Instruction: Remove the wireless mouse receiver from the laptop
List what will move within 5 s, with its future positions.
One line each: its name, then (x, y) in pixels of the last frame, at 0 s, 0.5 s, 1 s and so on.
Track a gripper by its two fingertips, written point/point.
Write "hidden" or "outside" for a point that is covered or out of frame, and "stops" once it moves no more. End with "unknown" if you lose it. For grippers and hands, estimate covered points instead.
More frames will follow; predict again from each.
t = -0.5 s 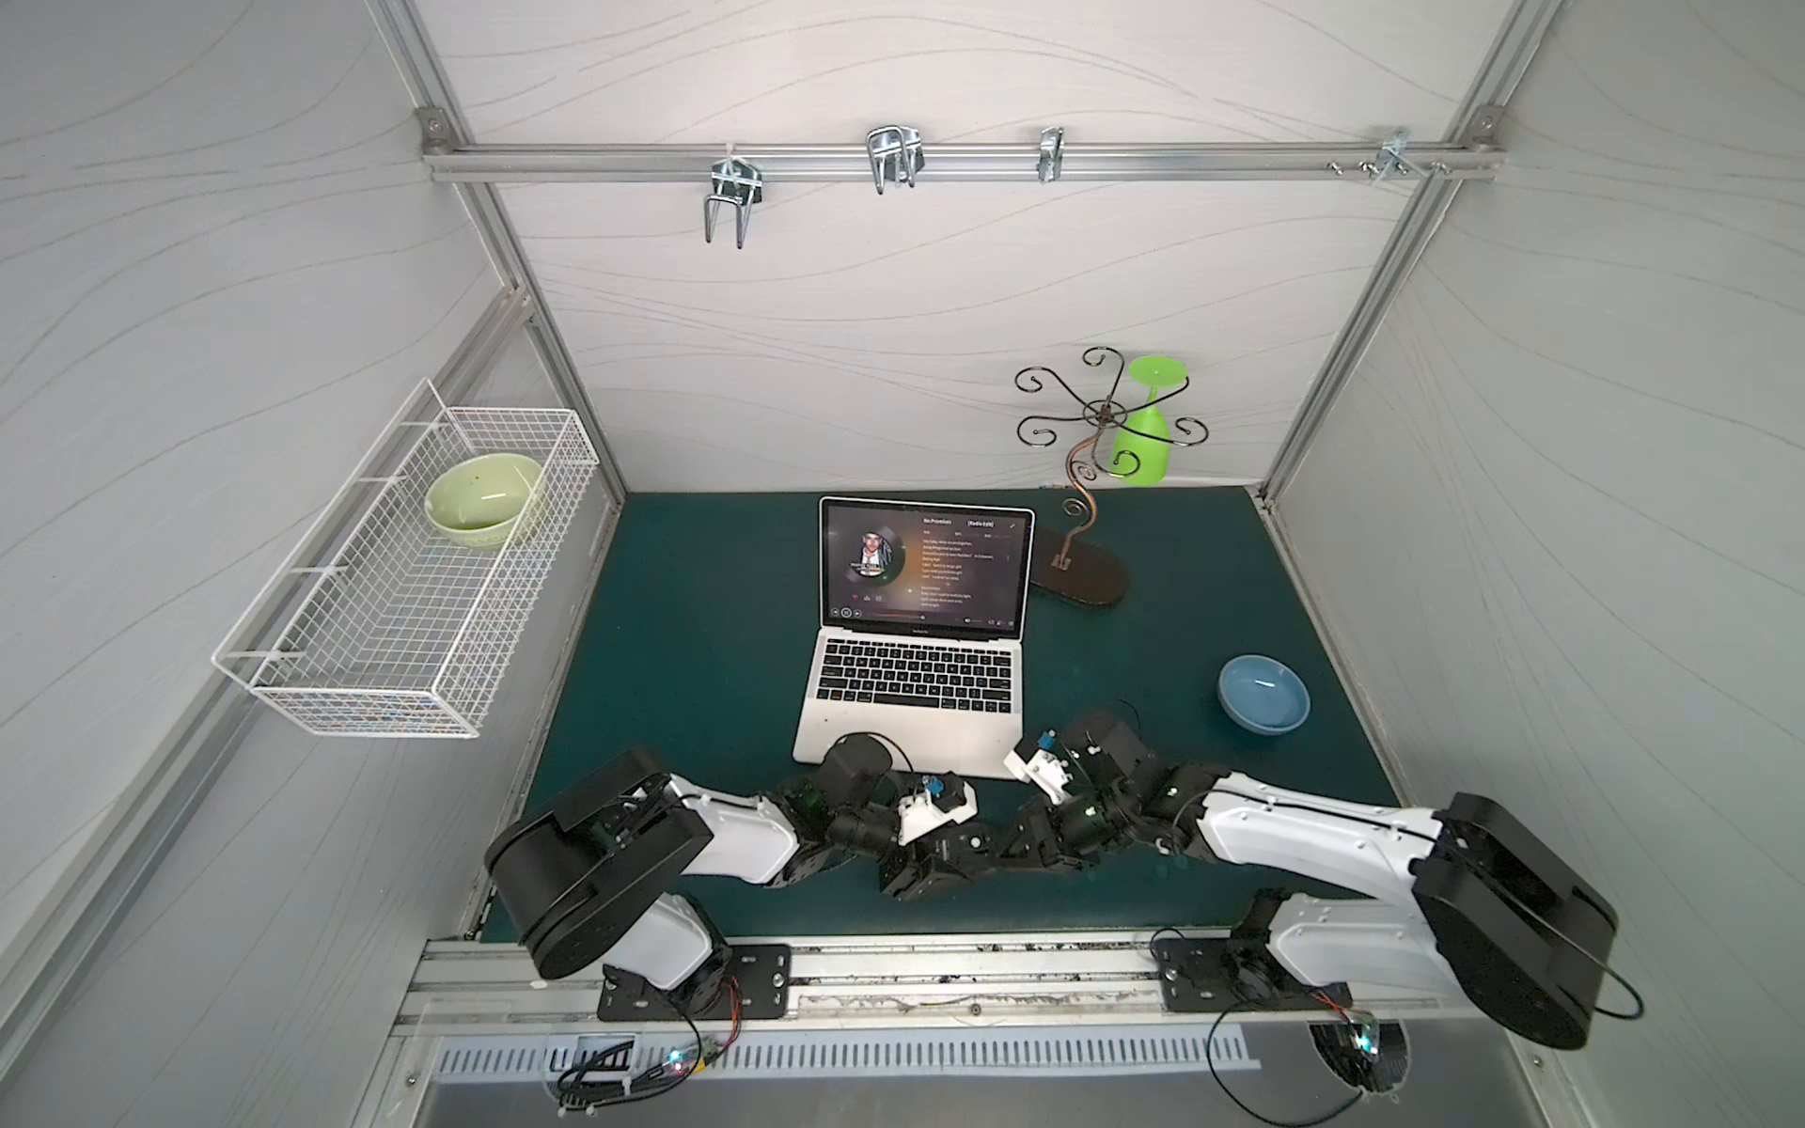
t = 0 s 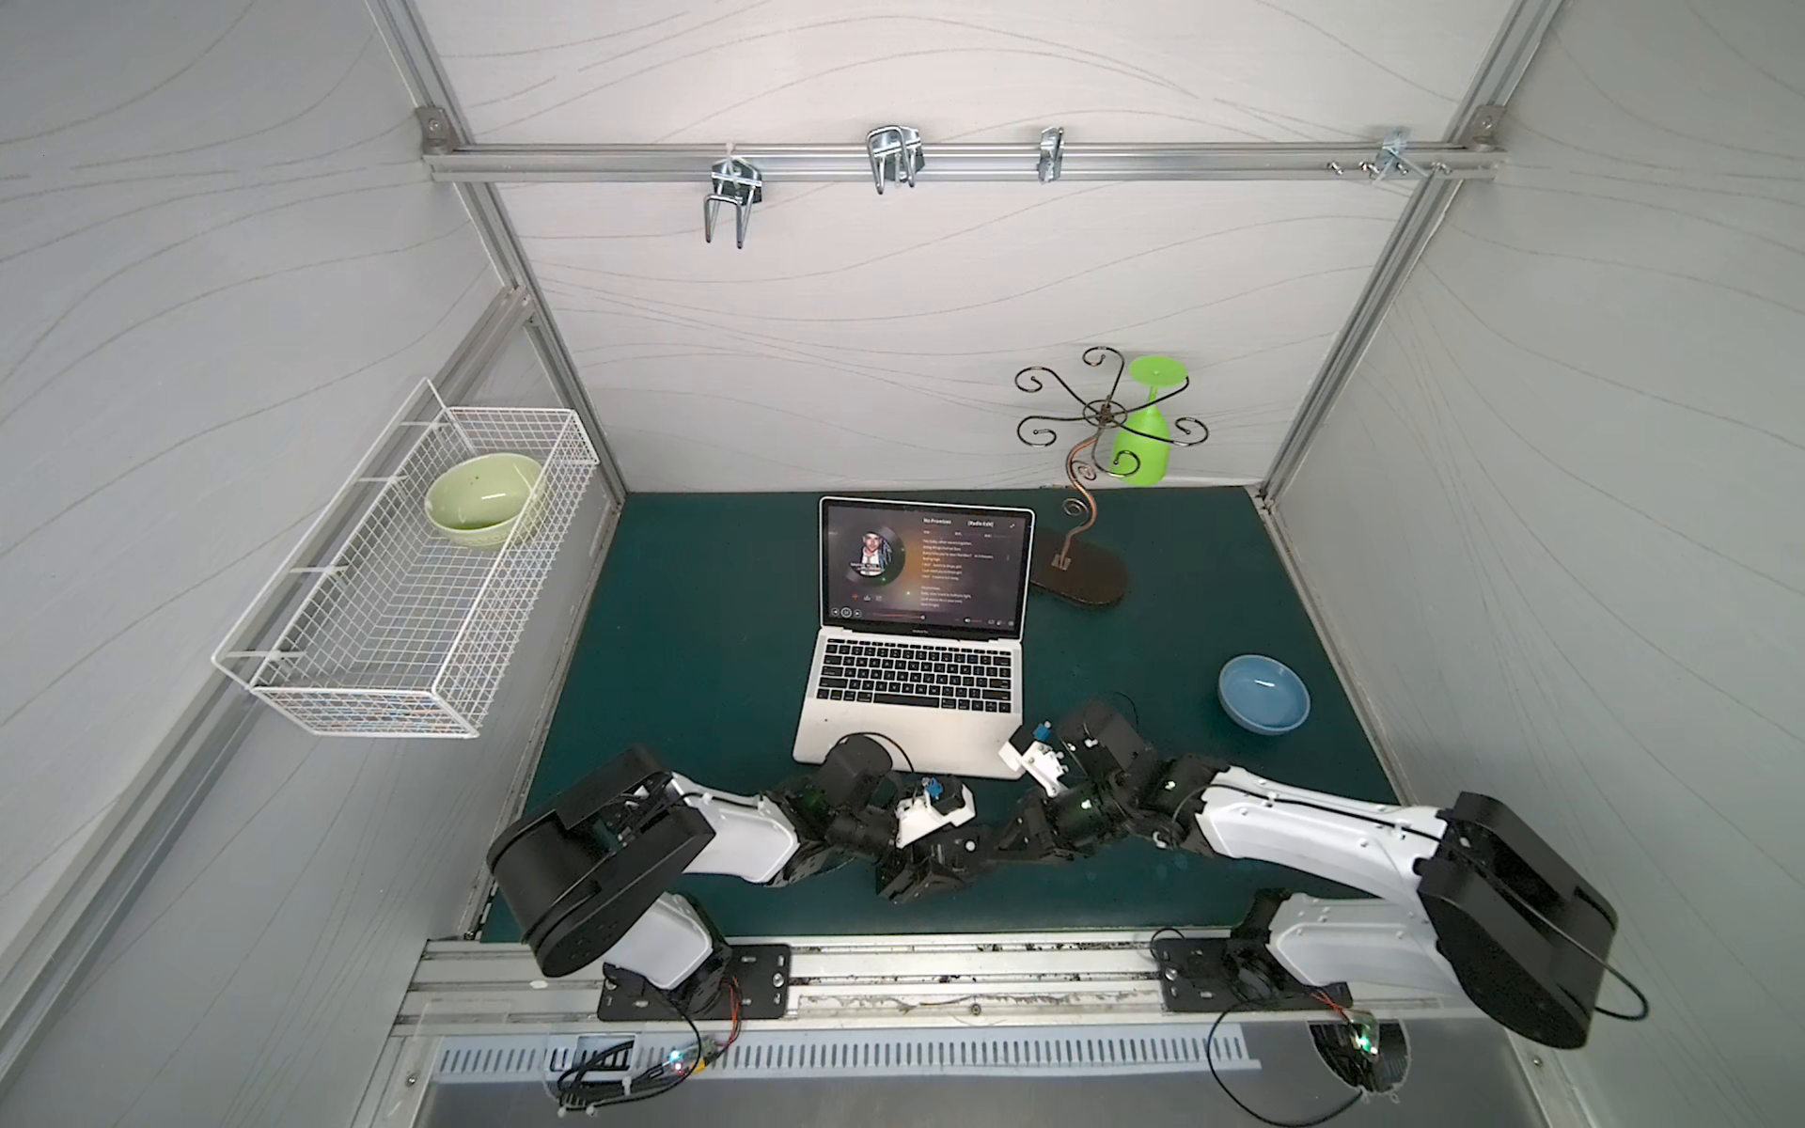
right gripper: (990, 854)/(996, 832) (987, 853)/(993, 829) (985, 852)/(990, 827) (981, 852)/(984, 826) (977, 852)/(978, 826) (972, 852)/(971, 826) (968, 852)/(966, 826) (964, 850)/(959, 825) (957, 847)/(951, 822) (958, 843)/(950, 818) (985, 837)/(984, 812)

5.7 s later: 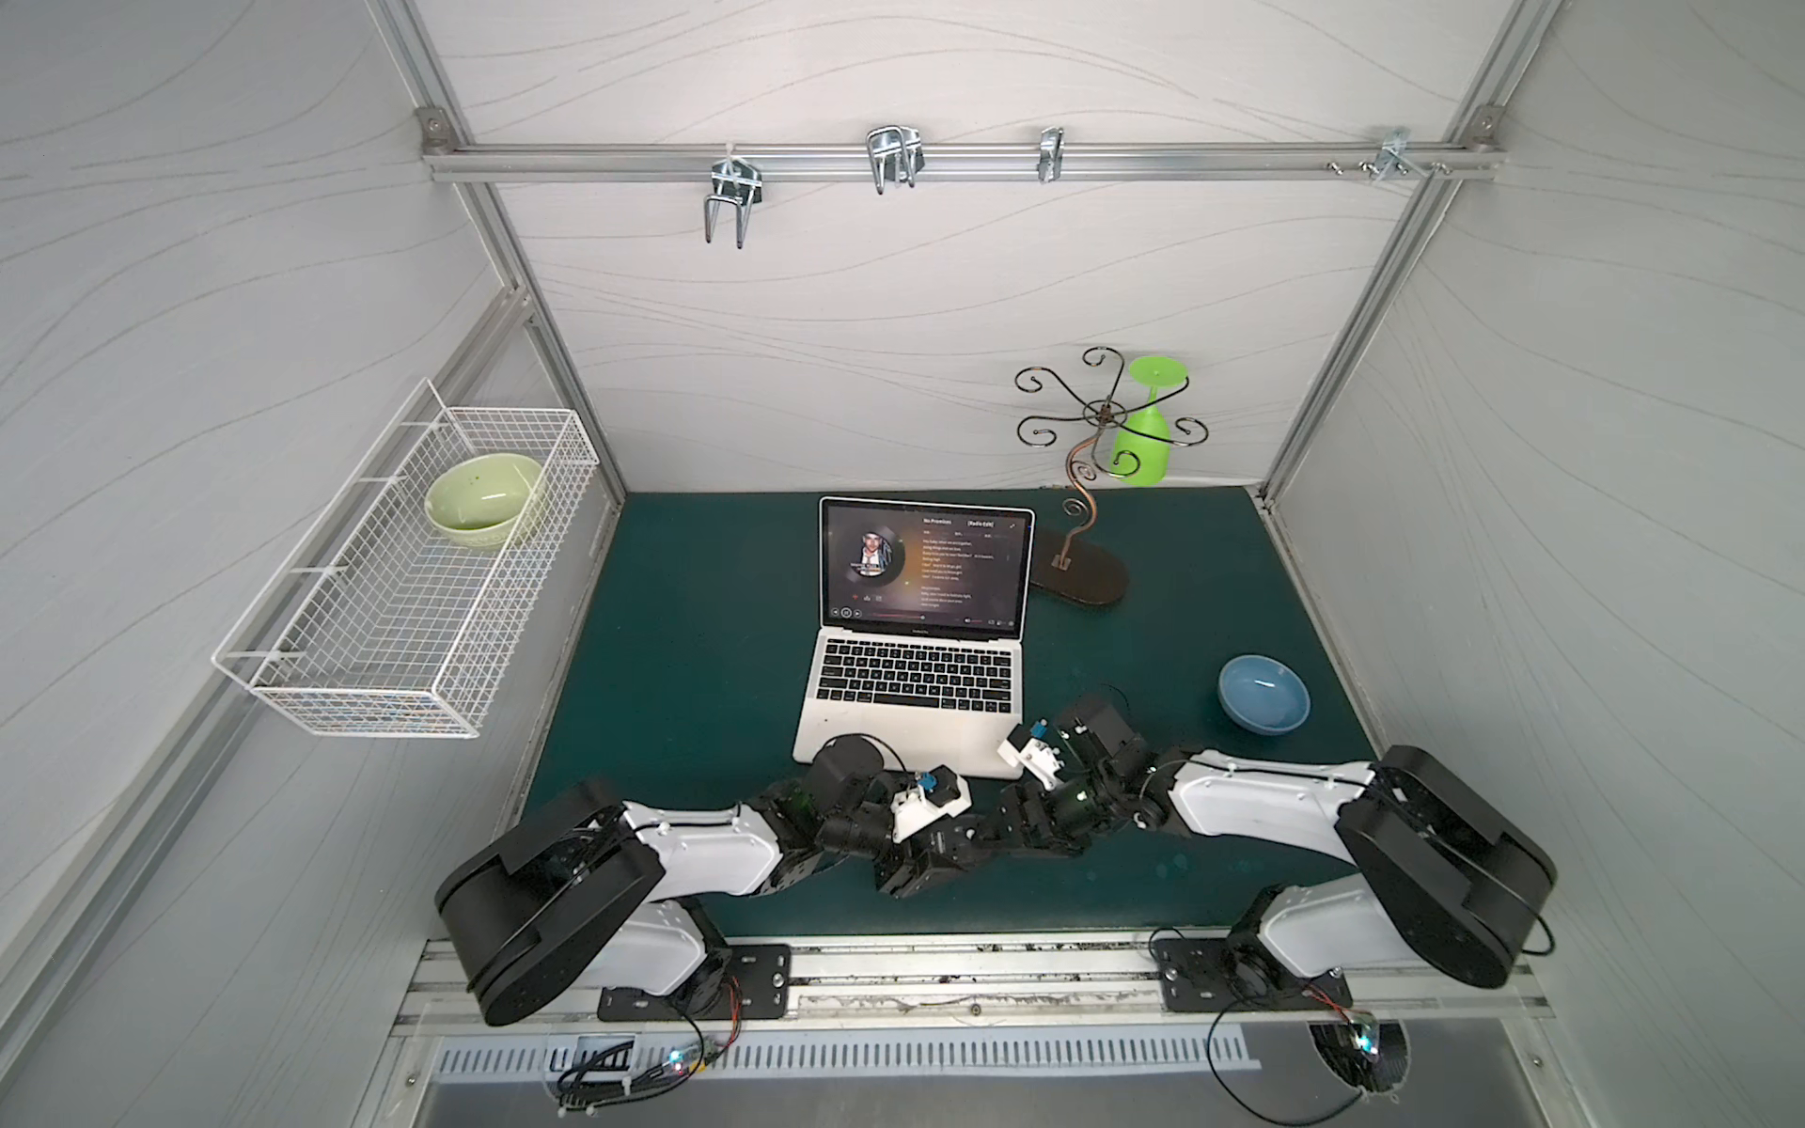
black wireless mouse: (962, 838) (964, 835) (966, 833) (969, 831) (970, 829) hidden hidden hidden hidden (1094, 705) (1094, 705)
left gripper: (962, 860)/(965, 823) (965, 858)/(968, 821) (969, 855)/(972, 819) (971, 853)/(974, 817) (965, 845)/(968, 808) (923, 813)/(928, 775) (882, 781)/(889, 743) (843, 753)/(851, 714) (814, 733)/(815, 696) (790, 711)/(782, 675) (770, 706)/(764, 669)
right gripper: (984, 843)/(984, 818) (984, 841)/(982, 814) (984, 838)/(980, 811) (989, 836)/(985, 808) (997, 825)/(994, 797) (1004, 776)/(1002, 750) (1010, 727)/(1009, 703) (1015, 688)/(1015, 666) (1055, 679)/(1053, 654) (1143, 664)/(1138, 629) (1137, 683)/(1134, 651)

